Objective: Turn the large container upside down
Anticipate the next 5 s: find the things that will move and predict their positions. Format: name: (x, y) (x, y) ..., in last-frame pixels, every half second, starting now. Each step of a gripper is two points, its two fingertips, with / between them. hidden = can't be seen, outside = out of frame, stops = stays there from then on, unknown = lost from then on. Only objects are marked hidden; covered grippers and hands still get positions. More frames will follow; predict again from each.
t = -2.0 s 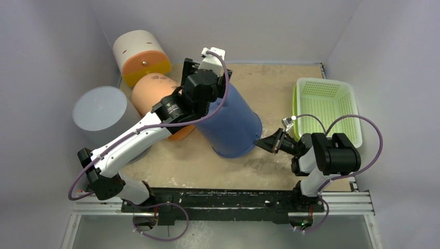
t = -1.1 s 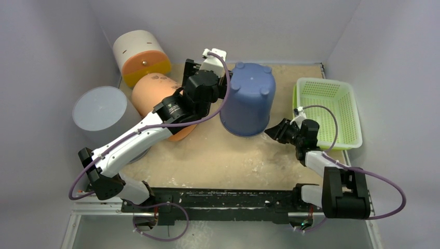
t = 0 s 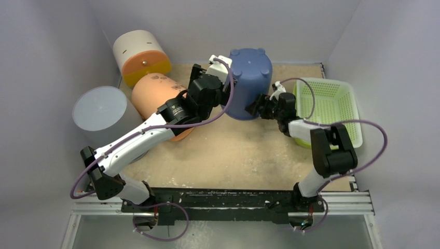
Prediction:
blue bucket: (247, 84) (237, 70) (231, 64) (231, 64) (228, 61) (221, 57) (217, 57) stops
robot's left gripper: (203, 78)/(226, 87) (204, 80)/(226, 88) (233, 77)/(253, 88) (252, 62)/(269, 74) (249, 64)/(264, 74) (209, 66)/(227, 66) (181, 70)/(197, 66) (180, 53)/(202, 52) (172, 53)/(197, 55) (163, 59)/(189, 61) (158, 62)/(185, 64)
robot's right gripper: (246, 108)/(258, 110) (223, 90)/(236, 89) (252, 88)/(269, 93) (284, 90)/(301, 99) (286, 95)/(303, 103) (283, 94)/(301, 102) (280, 96)/(298, 103) (246, 104)/(263, 104) (195, 115)/(206, 109) (163, 124)/(171, 117) (160, 126)/(163, 123)

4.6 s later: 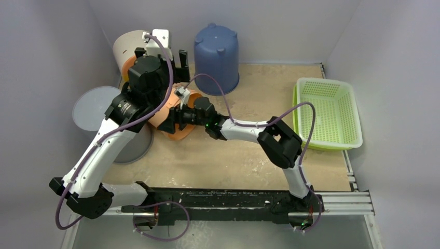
orange bucket: (166, 105) (168, 103) (189, 105) (199, 111) (177, 126) (199, 122) (204, 119) (185, 129) (182, 128) (196, 121) (209, 119)
robot's left gripper: (160, 59)/(186, 61) (159, 63)/(185, 65) (159, 64)/(185, 66) (158, 61)/(184, 63) (157, 55)/(184, 57) (163, 55)/(190, 58) (170, 55)/(197, 58) (173, 53)/(200, 57) (171, 53)/(198, 58) (172, 56)/(198, 60) (173, 57)/(199, 62)
robot's right gripper: (158, 127)/(166, 120) (162, 125)/(163, 124) (187, 122)/(187, 122) (200, 129)/(201, 129) (194, 144)/(194, 144) (216, 142)/(216, 142) (221, 144)/(221, 144) (201, 143)/(201, 143) (207, 140)/(207, 139) (221, 144)/(221, 144) (228, 150)/(228, 150)

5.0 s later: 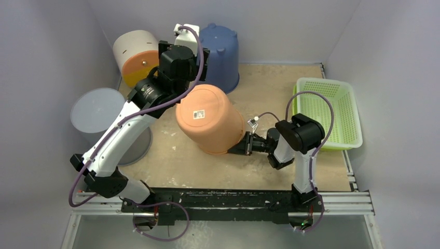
orange bucket: (210, 119) (219, 112) (229, 106) (240, 100) (239, 96) (239, 96) (239, 96) (215, 101) (190, 105) (166, 109) (166, 109)
robot's left gripper: (174, 58)/(200, 62) (178, 61)/(203, 67) (180, 64)/(205, 69) (181, 63)/(206, 69) (182, 63)/(206, 69) (183, 63)/(207, 69) (181, 63)/(206, 69) (179, 65)/(204, 70) (178, 67)/(203, 72) (180, 66)/(204, 72) (191, 71)/(214, 77)
robot's right gripper: (228, 150)/(229, 150) (232, 147)/(233, 148) (235, 139)/(236, 140) (238, 138)/(243, 140) (249, 130)/(258, 131) (261, 119)/(279, 123) (268, 103)/(288, 108) (245, 95)/(263, 95) (194, 96)/(208, 92) (222, 91)/(240, 90) (282, 99)/(301, 105)

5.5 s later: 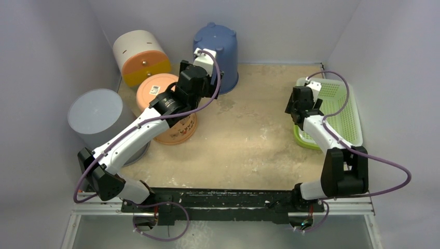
white perforated basket: (328, 112) (327, 113) (322, 109) (292, 89) (251, 105) (225, 119) (224, 134) (225, 140) stops
robot's left gripper: (193, 76)/(216, 83) (193, 76)/(216, 83) (192, 74)/(214, 80) (185, 55)/(211, 60) (182, 53)/(208, 59) (179, 53)/(206, 58) (179, 53)/(206, 59) (181, 57)/(207, 63) (183, 58)/(209, 65) (185, 59)/(210, 65) (190, 64)/(214, 71)
robot's right gripper: (294, 109)/(310, 114) (298, 110)/(299, 111) (308, 95)/(310, 95) (303, 71)/(305, 72) (250, 84)/(251, 84) (239, 104)/(239, 104) (248, 124)/(249, 124) (253, 137)/(253, 138) (253, 137)/(257, 140) (258, 113)/(269, 119) (282, 104)/(295, 110)

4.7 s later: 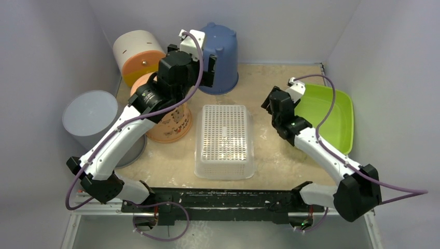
green plastic tub: (321, 120) (321, 120) (321, 120) (318, 116) (306, 97) (284, 75) (276, 69) (279, 67) (279, 66) (262, 65) (258, 76)
robot's right gripper: (269, 99)/(282, 105) (282, 108)/(295, 113) (287, 113)/(295, 116) (288, 115)/(288, 115) (282, 84)/(283, 84) (272, 70)/(272, 70) (272, 65)/(272, 65) (276, 74)/(276, 74) (280, 65)/(280, 65) (270, 60)/(269, 61) (270, 78)/(270, 78)

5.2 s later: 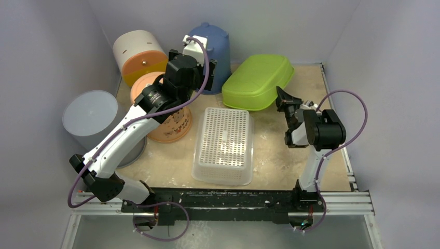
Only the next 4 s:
green plastic tub: (258, 83) (263, 91) (259, 95) (256, 92) stops
robot's left gripper: (185, 67)/(209, 73) (186, 67)/(210, 73) (188, 68)/(211, 74) (189, 69)/(212, 76) (191, 73)/(214, 79) (193, 79)/(215, 86) (194, 82)/(216, 88) stops
robot's right gripper: (275, 89)/(275, 89) (286, 100)/(285, 102) (285, 107)/(284, 111) (296, 89)/(299, 95) (285, 79)/(301, 89) (274, 74)/(295, 76) (265, 81)/(286, 80) stops

